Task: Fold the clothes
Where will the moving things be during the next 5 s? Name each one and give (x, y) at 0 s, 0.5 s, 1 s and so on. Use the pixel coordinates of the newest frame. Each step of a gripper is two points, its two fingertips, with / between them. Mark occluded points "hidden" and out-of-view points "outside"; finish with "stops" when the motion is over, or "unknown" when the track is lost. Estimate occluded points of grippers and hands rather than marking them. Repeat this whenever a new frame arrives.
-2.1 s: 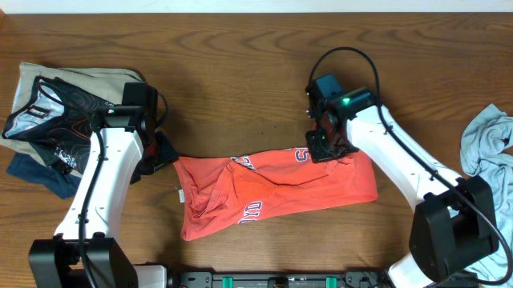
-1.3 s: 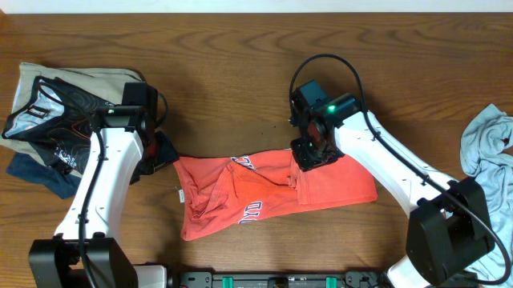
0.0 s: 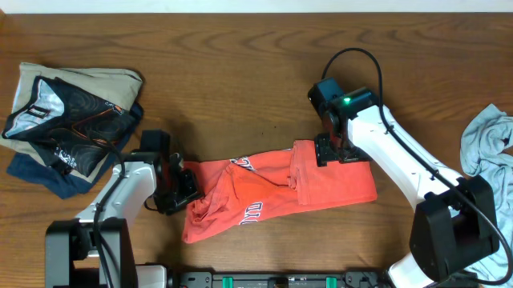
red printed t-shirt: (275, 188) (267, 187) (259, 183) (252, 180) (261, 183) stops
robot's left gripper: (190, 204)/(204, 197) (182, 193)/(184, 193) (150, 149)/(151, 148) (239, 148)/(240, 147) (272, 173)/(273, 172) (248, 153)/(249, 153) (252, 157)/(253, 157) (280, 166)/(294, 166) (230, 158)/(252, 155) (185, 151)/(206, 144) (201, 179)/(220, 172)
robot's right gripper: (326, 160)/(356, 157) (337, 156)/(369, 155) (367, 153)/(401, 155) (368, 155)/(403, 157) (367, 155)/(402, 157) (359, 155)/(384, 156) (350, 175)/(375, 175) (349, 178)/(374, 179) (343, 178)/(371, 178) (301, 148)/(319, 144) (285, 156)/(295, 152)

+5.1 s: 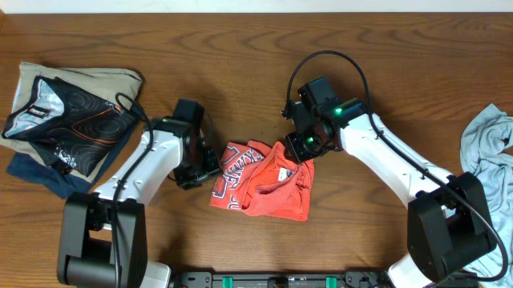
red printed t-shirt: (263, 181) (263, 181) (266, 180) (281, 178) (296, 175) (296, 175) (299, 177) (309, 181) stops
robot's left gripper: (203, 183)/(221, 176) (206, 188)/(224, 181) (206, 188)/(225, 181) (206, 191)/(225, 184) (206, 191)/(225, 185) (206, 191)/(225, 185) (206, 191)/(225, 185) (206, 192)/(225, 186) (226, 170)/(243, 164) (251, 176)/(270, 176) (255, 185)/(274, 186)
robot's right gripper: (286, 155)/(296, 151) (283, 159)/(295, 155) (303, 158)/(303, 158) (340, 164)/(355, 164) (331, 152)/(348, 151) (293, 185)/(308, 183) (316, 198)/(316, 198) (357, 208)/(371, 208) (327, 164)/(335, 163) (310, 180)/(320, 179) (314, 186)/(314, 186)

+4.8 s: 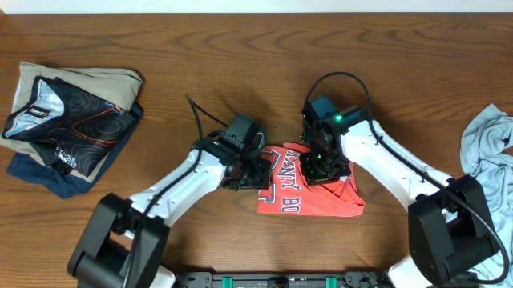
red printed t-shirt: (309, 181) (309, 182) (309, 182) (309, 182) (312, 182) (326, 182) (326, 182) (326, 182) (330, 173) (335, 157) (338, 148)
robot's left gripper: (254, 182)/(273, 182) (255, 187)/(274, 187) (255, 187)/(274, 187) (254, 187)/(275, 187) (253, 187)/(275, 188) (252, 189)/(275, 189) (264, 165)/(285, 167) (276, 140)/(296, 144) (273, 148)/(293, 152) (256, 179)/(278, 182) (237, 148)/(262, 151)
robot's right gripper: (309, 183)/(314, 182) (350, 190)/(350, 190) (351, 181)/(353, 181) (311, 170)/(319, 168) (311, 177)/(311, 177) (350, 184)/(357, 184) (369, 167)/(378, 168) (336, 190)/(345, 190) (320, 201)/(328, 200) (341, 169)/(350, 169) (336, 131)/(348, 130)

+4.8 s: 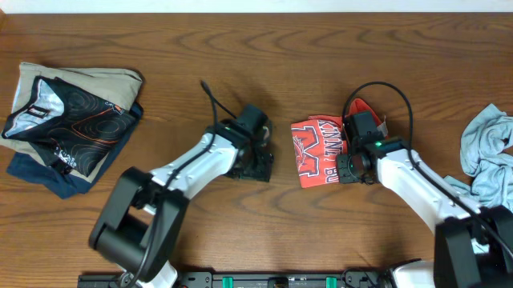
red printed t-shirt: (338, 147) (338, 149) (338, 150) (333, 171) (329, 189) (329, 189) (330, 190) (335, 199) (218, 143) (118, 100) (82, 112)
robot's left gripper: (247, 170)/(269, 173) (221, 156)/(249, 157) (218, 161)/(246, 161) (218, 161)/(246, 161) (233, 150)/(265, 151) (274, 138)/(306, 147) (301, 149)/(328, 157) (328, 171)/(329, 172) (230, 105)/(231, 105) (75, 90)/(76, 89) (17, 119)/(43, 95)
robot's right gripper: (344, 170)/(357, 169) (318, 107)/(332, 105) (296, 133)/(315, 130) (290, 200)/(303, 195) (318, 170)/(342, 162) (350, 172)/(376, 172) (349, 184)/(374, 185) (350, 186)/(374, 187) (361, 186)/(387, 189) stops

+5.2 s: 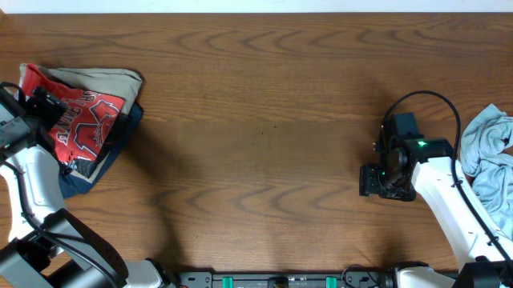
robot's left gripper: (16, 128)/(45, 98) (66, 105)/(97, 82) (189, 143)/(222, 138) (184, 195)/(222, 193) (160, 188)/(203, 189) (132, 192)/(180, 195) stops
robot's right gripper: (361, 189)/(388, 192) (341, 168)/(378, 172) (330, 158)/(364, 160) (333, 185)/(368, 190) (347, 170)/(385, 169) (374, 178)/(419, 175) (370, 204)/(414, 202) (373, 205)/(417, 203) (375, 183)/(419, 183) (369, 158)/(414, 154) (364, 164)/(409, 157)

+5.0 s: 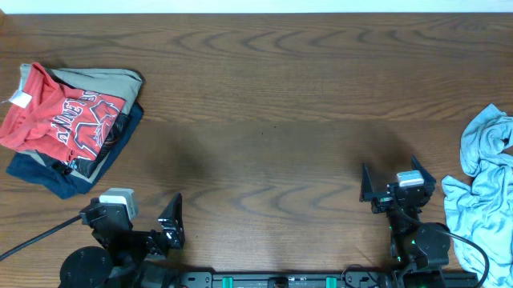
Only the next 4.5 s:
robot's left gripper: (132, 192)/(180, 195) (132, 192)/(180, 195) (132, 192)/(180, 195) (126, 195)/(174, 194) (128, 192)/(171, 185) (135, 162)/(176, 158) (142, 163)/(183, 162) stops

